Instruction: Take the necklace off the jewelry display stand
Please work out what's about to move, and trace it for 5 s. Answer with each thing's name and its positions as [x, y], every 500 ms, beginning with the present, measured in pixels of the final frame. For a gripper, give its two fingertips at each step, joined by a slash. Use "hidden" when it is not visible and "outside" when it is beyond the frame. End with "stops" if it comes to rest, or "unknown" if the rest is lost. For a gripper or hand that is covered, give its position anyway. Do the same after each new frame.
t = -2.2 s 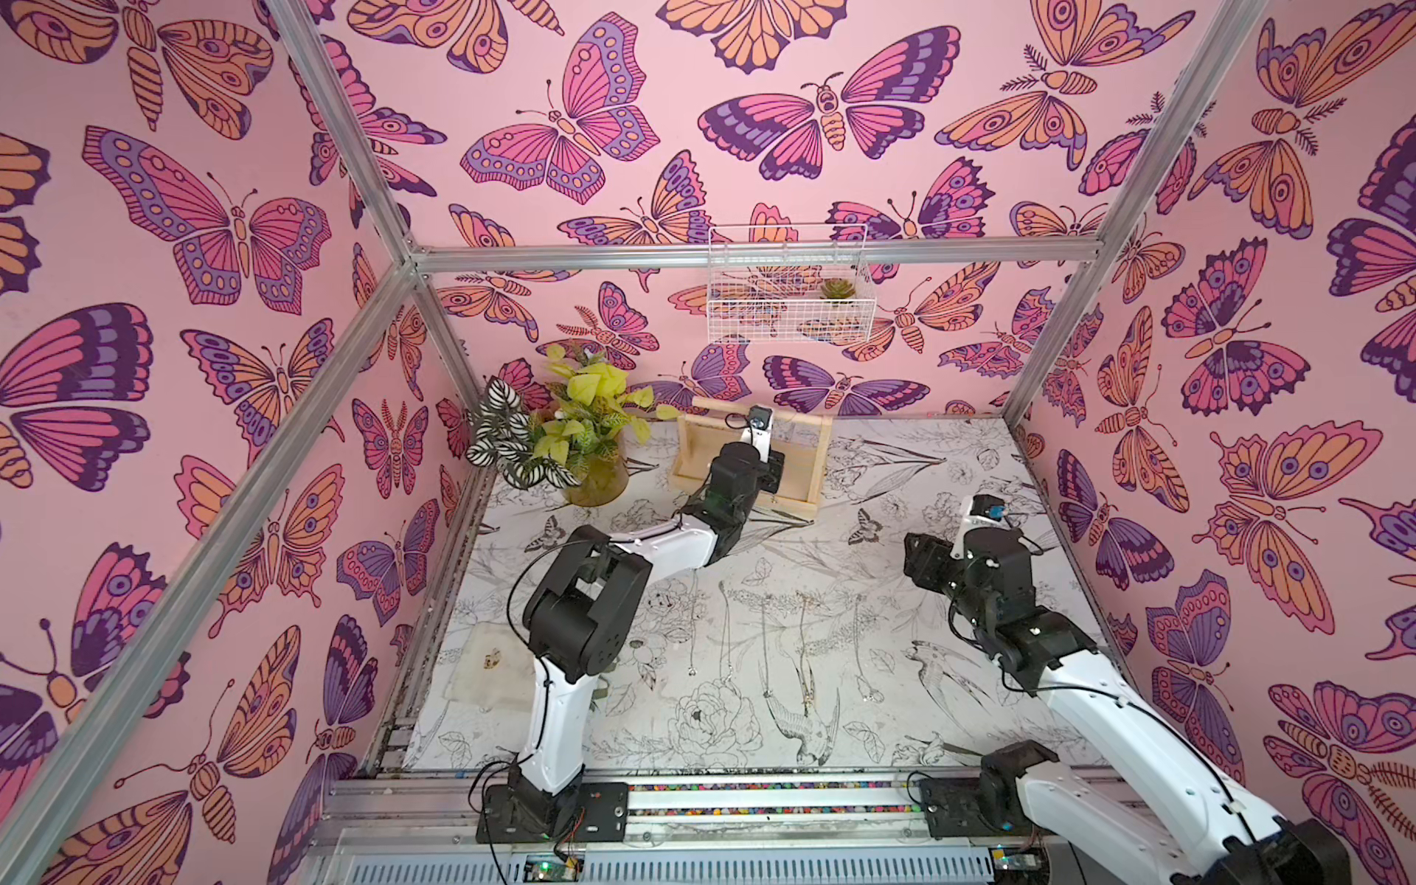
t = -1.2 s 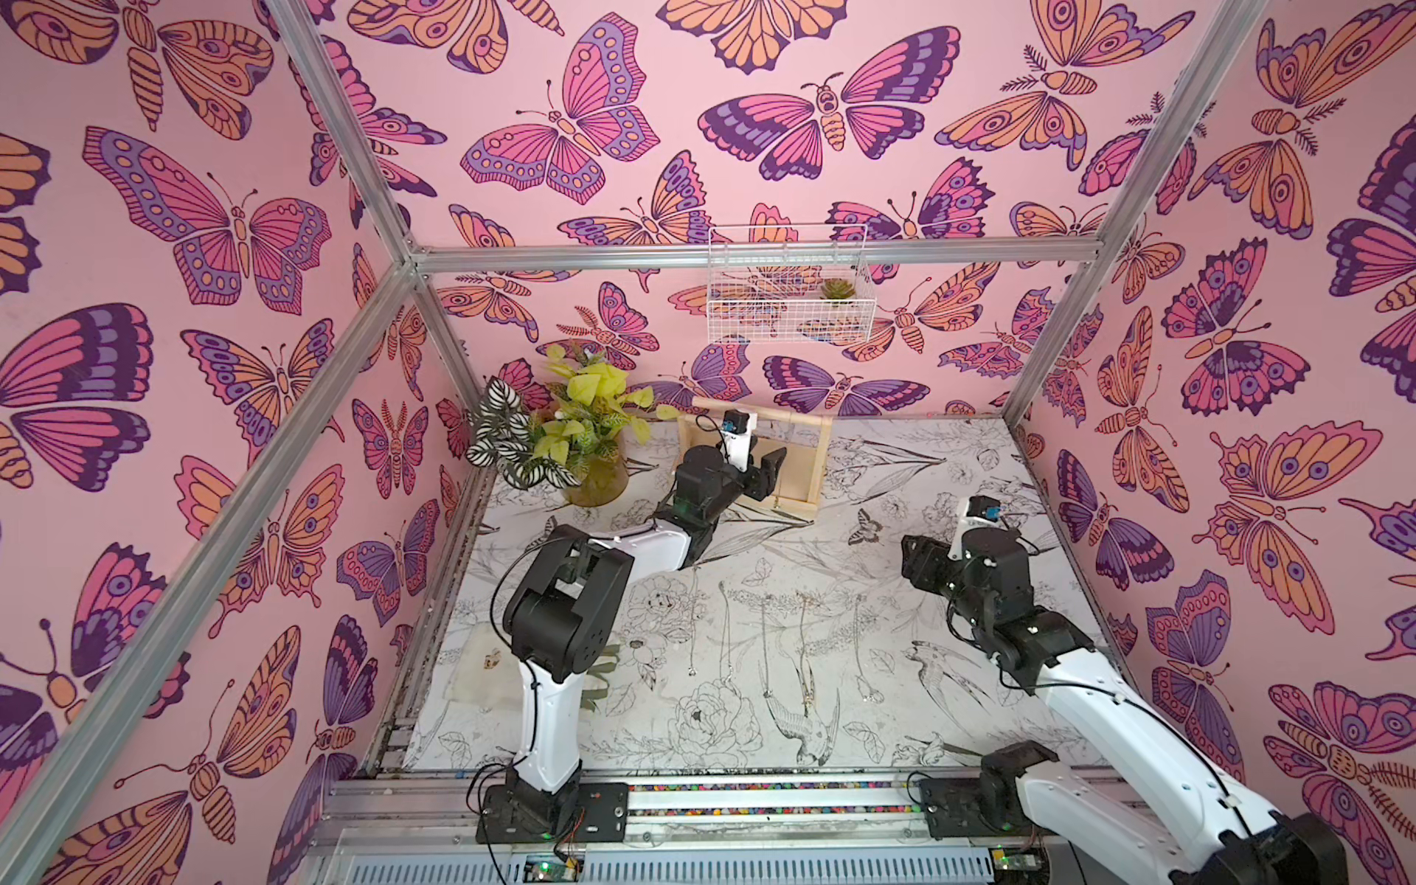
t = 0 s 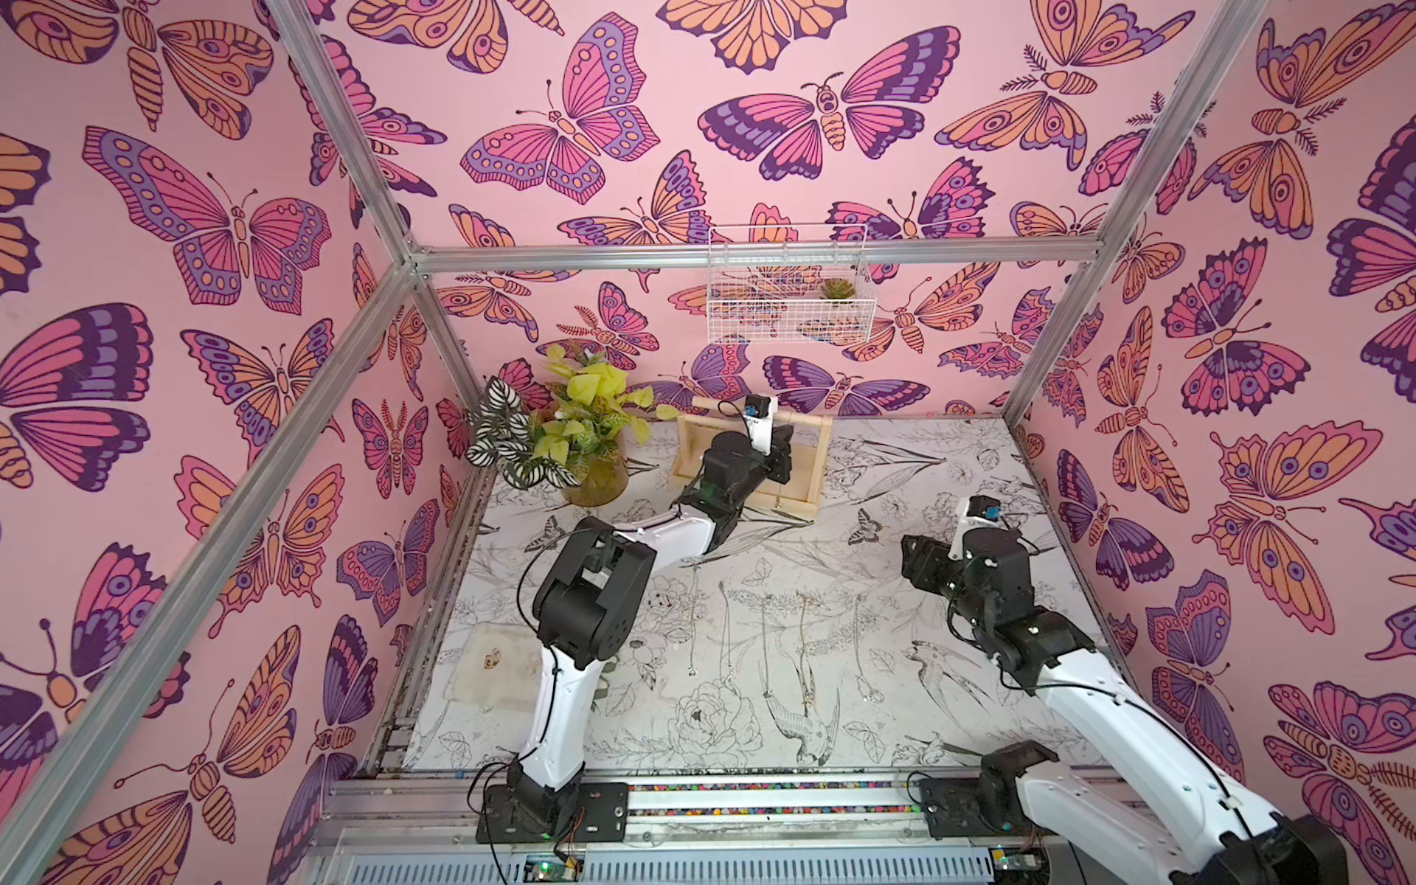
robot's left gripper: [792, 429]/[795, 429] [786, 428]/[787, 429] [765, 421]/[765, 422] [731, 412]/[733, 413] [701, 404]/[702, 404] [680, 395]/[681, 395] [671, 387]/[672, 387] [756, 424]/[756, 425] [888, 551]/[888, 552] [948, 624]/[948, 625] [965, 658]/[965, 658]
robot's right gripper: [903, 539]/[936, 550] [903, 539]/[936, 550] [903, 541]/[936, 551] [903, 541]/[936, 551] [903, 541]/[936, 551] [903, 541]/[936, 551] [903, 541]/[936, 551] [943, 533]/[979, 549] [1024, 536]/[1060, 566] [1050, 533]/[1084, 566] [1049, 536]/[1085, 568]

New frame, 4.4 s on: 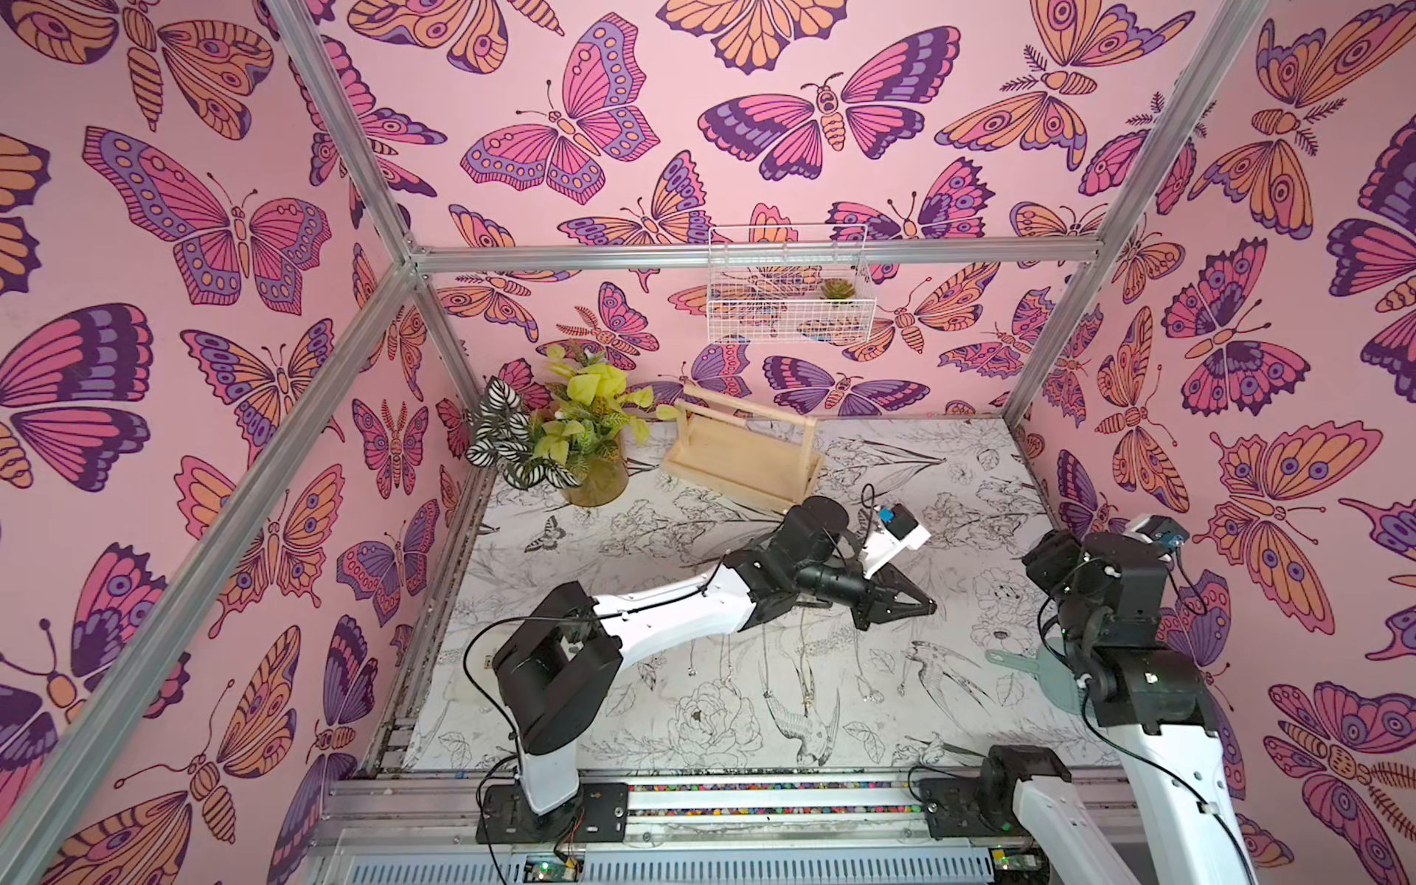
robot's left gripper: [936, 610]/[936, 611] [960, 652]/[960, 652] [969, 653]/[970, 654] [935, 616]/[935, 616] [923, 597]/[924, 598] [903, 584]/[913, 592] [888, 561]/[905, 576] [813, 497]/[856, 539] [600, 539]/[658, 548] [552, 530]/[609, 532] [557, 531]/[615, 536]
robot's right gripper: [1049, 532]/[1084, 565] [1050, 535]/[1085, 567] [1041, 541]/[1076, 573] [1032, 544]/[1068, 574] [1015, 551]/[1050, 579] [1012, 549]/[1046, 577] [995, 551]/[1028, 578] [964, 539]/[1013, 570] [947, 573]/[1004, 588] [935, 552]/[990, 562] [929, 526]/[984, 534]

